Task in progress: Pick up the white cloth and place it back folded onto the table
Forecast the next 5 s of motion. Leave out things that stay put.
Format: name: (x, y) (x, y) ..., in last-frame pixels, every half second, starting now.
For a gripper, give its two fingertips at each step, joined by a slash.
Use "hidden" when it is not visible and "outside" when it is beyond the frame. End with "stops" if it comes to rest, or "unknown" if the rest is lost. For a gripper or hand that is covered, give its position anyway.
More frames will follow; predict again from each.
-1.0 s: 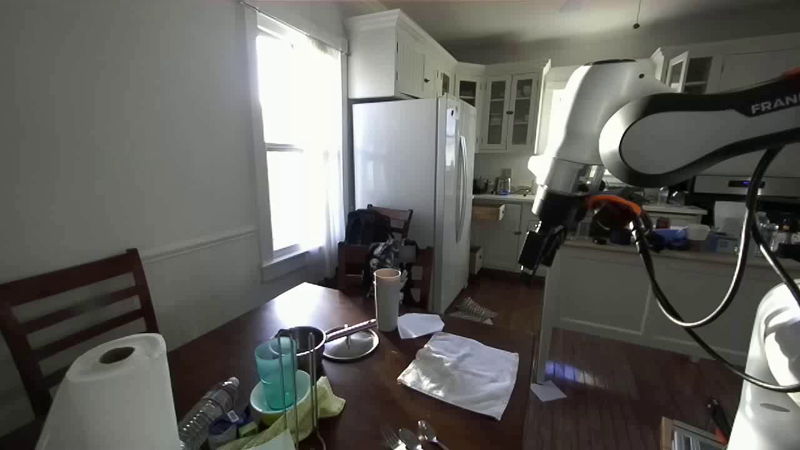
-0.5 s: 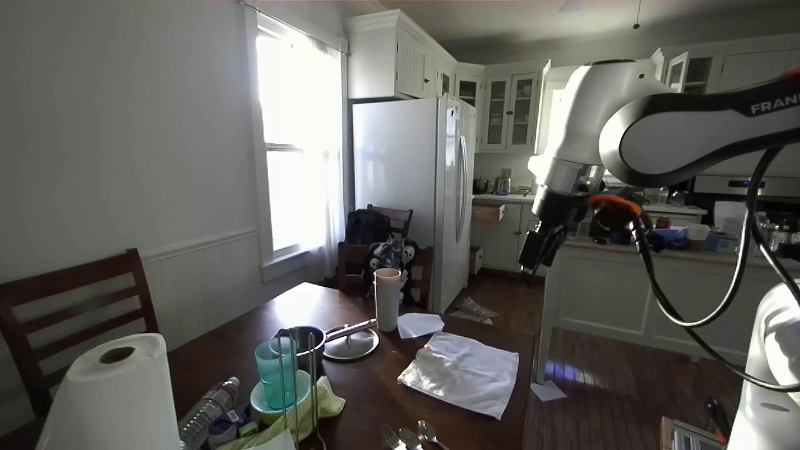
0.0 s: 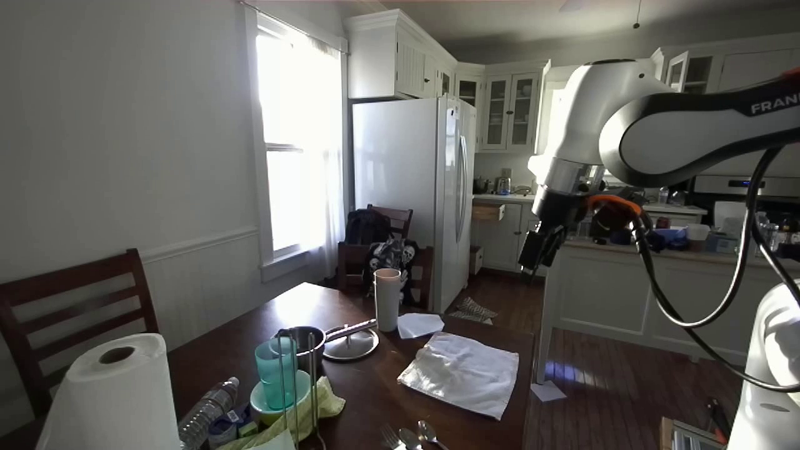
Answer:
gripper: (543, 263)/(525, 281) (543, 263)/(525, 281) (544, 263)/(525, 281) (534, 269)/(511, 281) (517, 299)/(493, 310) (501, 326)/(477, 338) (490, 333)/(466, 344) (493, 339)/(469, 352) (487, 354)/(462, 365) (477, 357)/(451, 365) (470, 362)/(445, 369)

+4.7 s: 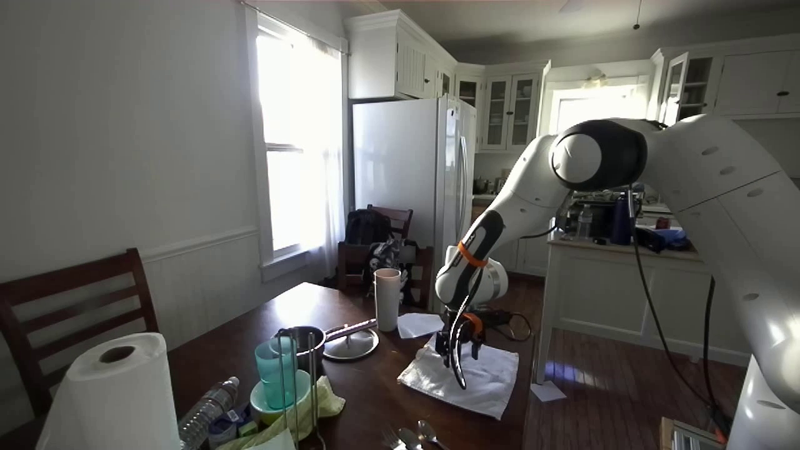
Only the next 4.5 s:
gripper: (474, 357)/(448, 365) (467, 362)/(445, 368) (458, 364)/(450, 367) (455, 358)/(451, 359) (459, 350)/(455, 351) (462, 353)/(459, 354) (475, 350)/(472, 351) (462, 370)/(459, 370) (453, 357)/(443, 358) (463, 334)/(442, 341)

